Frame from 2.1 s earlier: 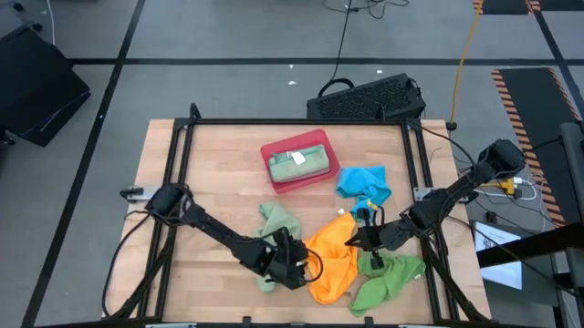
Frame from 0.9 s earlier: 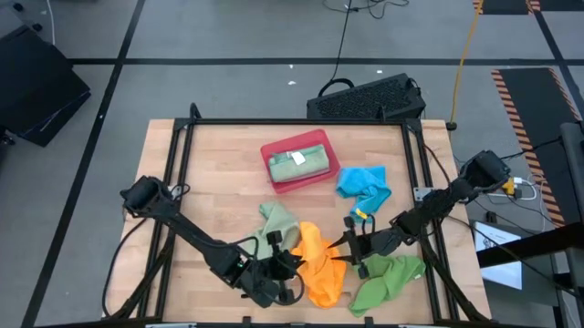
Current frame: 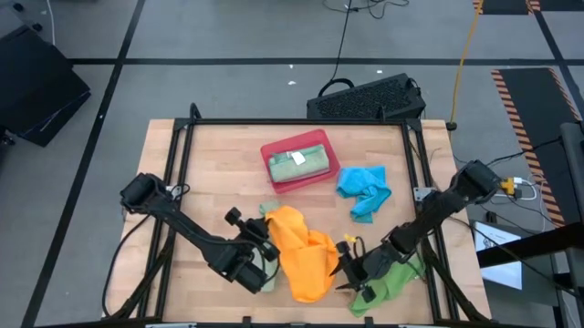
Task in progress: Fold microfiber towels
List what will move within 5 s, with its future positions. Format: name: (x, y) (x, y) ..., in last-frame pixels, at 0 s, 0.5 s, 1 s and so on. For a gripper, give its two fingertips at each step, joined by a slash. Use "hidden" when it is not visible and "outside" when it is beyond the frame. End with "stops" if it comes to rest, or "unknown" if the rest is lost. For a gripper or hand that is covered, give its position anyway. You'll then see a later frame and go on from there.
orange microfiber towel: (303, 253) (301, 253) (301, 253) (303, 245) (307, 236) (309, 234) (309, 233) (308, 237) stops
robot's left gripper: (268, 214)/(270, 216) (261, 212)/(263, 214) (266, 217)/(268, 219) (272, 225)/(278, 232) (299, 242)/(304, 256) (320, 246)/(323, 261) (324, 248)/(325, 249) (312, 244)/(312, 245) (314, 238)/(314, 238) (316, 227)/(316, 228) (311, 225)/(311, 226)
robot's right gripper: (335, 289)/(329, 277) (318, 306)/(312, 295) (319, 293)/(317, 290) (331, 278)/(331, 277) (340, 244)/(340, 243) (340, 239)/(340, 238) (341, 235)/(341, 235) (340, 251)/(341, 236) (318, 269)/(316, 249) (316, 259)/(317, 240) (311, 257)/(312, 239)

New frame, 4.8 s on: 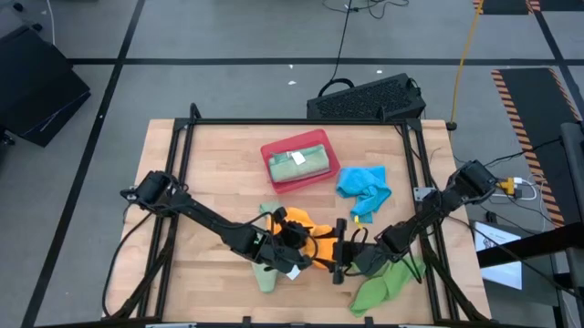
robot's left gripper: (313, 227)/(314, 228) (314, 229)/(314, 230) (314, 230)/(314, 230) (314, 229)/(314, 229) (314, 228)/(314, 229) (314, 230)/(314, 230) (313, 231)/(314, 231) (314, 231)/(314, 231) (314, 232)/(314, 233) (312, 240)/(314, 245) (300, 245)/(303, 256)
robot's right gripper: (311, 257)/(313, 239) (311, 257)/(312, 238) (310, 255)/(312, 237) (304, 257)/(307, 239) (303, 255)/(304, 244) (306, 251)/(306, 250) (308, 255)/(309, 247) (306, 256)/(307, 243) (305, 251)/(305, 250) (322, 253)/(322, 253) (340, 249)/(340, 249)

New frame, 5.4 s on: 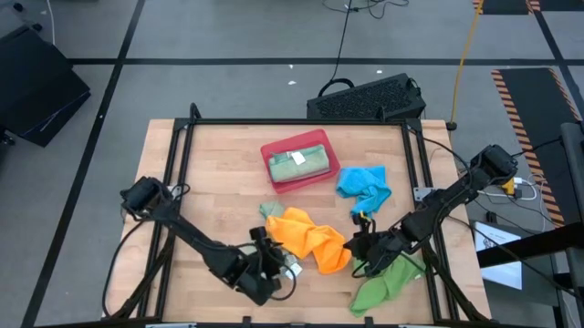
robot's left gripper: (284, 243)/(287, 255) (281, 232)/(280, 243) (273, 208)/(275, 219) (291, 216)/(295, 226) (296, 219)/(300, 230) (296, 219)/(300, 230) (293, 224)/(296, 235) (281, 234)/(278, 244) (281, 230)/(276, 240) (267, 228)/(267, 239) (284, 255)/(284, 257)
robot's right gripper: (344, 246)/(344, 246) (346, 245)/(346, 245) (348, 244)/(348, 244) (343, 251)/(343, 250) (346, 260)/(343, 249) (341, 255)/(340, 248) (344, 253)/(344, 253) (349, 257)/(349, 257) stops

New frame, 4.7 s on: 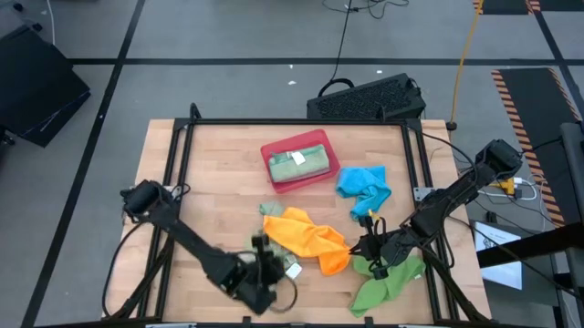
pale green microfiber towel: (272, 243) (269, 238) (237, 237) (212, 237) stops
robot's left gripper: (284, 256)/(285, 265) (273, 249)/(273, 249) (217, 241)/(217, 241) (258, 237)/(259, 240) (295, 229)/(293, 241) (284, 229)/(280, 242) (270, 226)/(262, 239) (276, 228)/(267, 238) (271, 231)/(265, 238) (271, 223)/(265, 231) (263, 226)/(259, 234)
robot's right gripper: (349, 253)/(349, 253) (349, 253)/(349, 253) (349, 253)/(349, 253) (349, 253)/(349, 253) (348, 252)/(348, 252) (346, 248)/(346, 248) (341, 240)/(341, 240) stops

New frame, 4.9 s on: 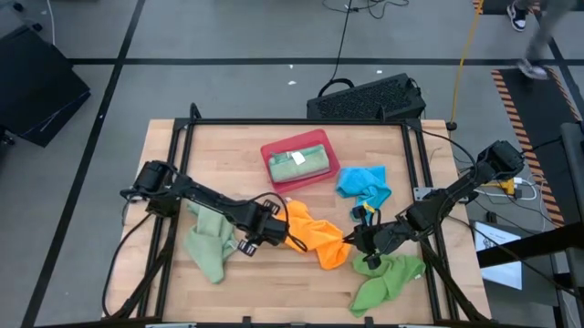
orange microfiber towel: (308, 234) (308, 233) (308, 231) (310, 232) (312, 232) (314, 227) (316, 222) (325, 196) (321, 218) (313, 241) (311, 257)
robot's left gripper: (266, 225)/(261, 233) (260, 224)/(255, 233) (265, 219)/(260, 227) (272, 221)/(266, 228) (268, 213)/(263, 221) (260, 223)/(259, 224) (262, 233)/(262, 233) (269, 177)/(269, 178) (273, 222)/(274, 223) (265, 251)/(265, 251) (254, 229)/(254, 230)
robot's right gripper: (342, 241)/(342, 240) (343, 240)/(343, 240) (349, 244)/(348, 244) (350, 245)/(350, 245) (351, 248)/(351, 248) (350, 242)/(350, 242) (345, 228)/(345, 228) (368, 169)/(368, 169) (368, 202)/(368, 202) (368, 237)/(368, 236) (361, 240)/(360, 240)

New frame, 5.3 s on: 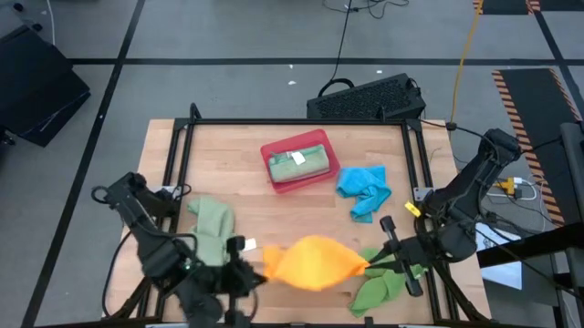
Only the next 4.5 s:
orange microfiber towel: (314, 263) (308, 280) (305, 261) (303, 242) (301, 231) (300, 229) stops
robot's left gripper: (269, 279)/(269, 280) (254, 228)/(254, 228) (257, 214)/(258, 215) (254, 211)/(255, 212) (253, 202)/(256, 205) (283, 217)/(287, 223) (324, 240)/(325, 247) (308, 225)/(311, 230) (316, 229)/(318, 235) (331, 236)/(332, 243)
robot's right gripper: (365, 267)/(365, 267) (354, 233)/(354, 232) (345, 205)/(345, 204) (344, 201)/(344, 200) (346, 202)/(349, 193) (357, 246)/(357, 238) (359, 259)/(358, 250) (355, 270)/(353, 260) (355, 254)/(356, 245) (354, 264)/(353, 254)

